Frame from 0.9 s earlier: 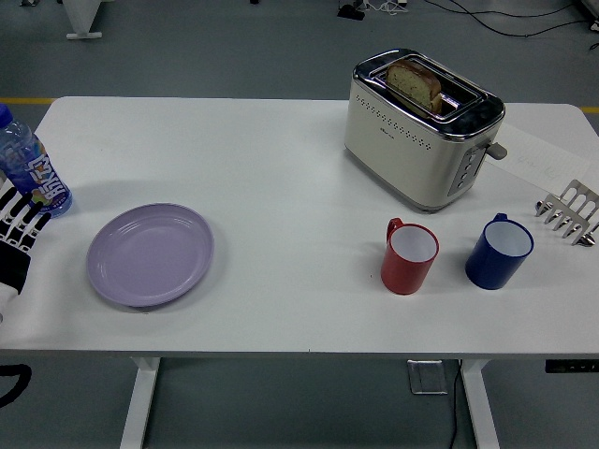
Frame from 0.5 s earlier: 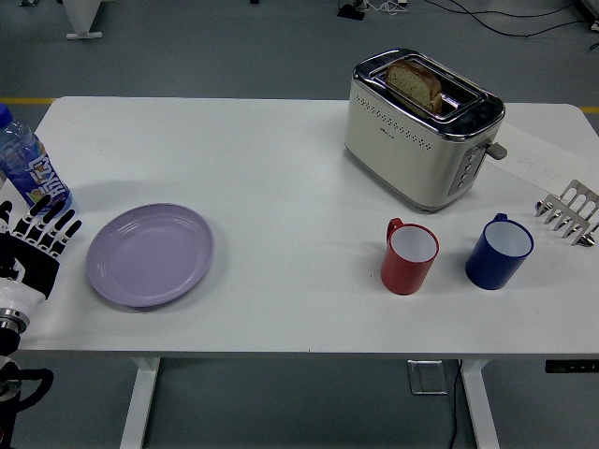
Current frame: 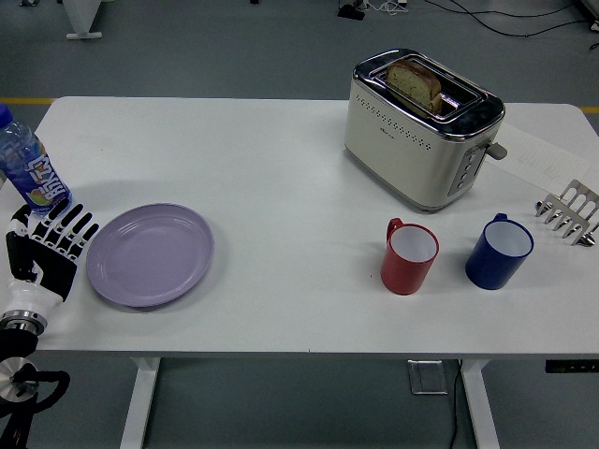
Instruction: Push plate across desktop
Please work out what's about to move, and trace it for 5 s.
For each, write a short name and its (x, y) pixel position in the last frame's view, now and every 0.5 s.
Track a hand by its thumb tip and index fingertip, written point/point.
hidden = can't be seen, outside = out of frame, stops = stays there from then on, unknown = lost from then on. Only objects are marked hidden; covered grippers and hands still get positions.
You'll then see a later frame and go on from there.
purple plate: (150, 254) (154, 257) (161, 259) (174, 264) (190, 271) (208, 275) (227, 277) (244, 278) (258, 282) (269, 285) (271, 285)
black and white robot hand: (26, 208)/(66, 200) (34, 210)/(74, 202) (45, 210)/(84, 202) (61, 209)/(99, 202) (81, 210)/(119, 203) (104, 209)/(141, 203) (125, 205)/(162, 200) (146, 202)/(183, 200) (164, 203)/(201, 202) (176, 204)/(212, 204) (166, 200)/(203, 198)

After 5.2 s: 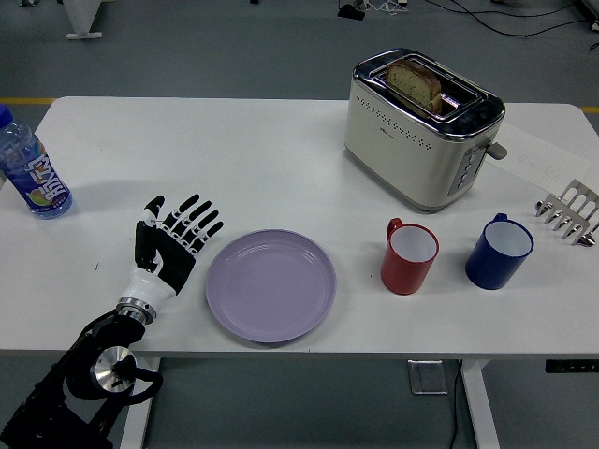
black and white robot hand: (160, 198)/(197, 195) (81, 177)/(122, 171) (0, 178)/(22, 172) outside outside outside outside outside outside outside outside

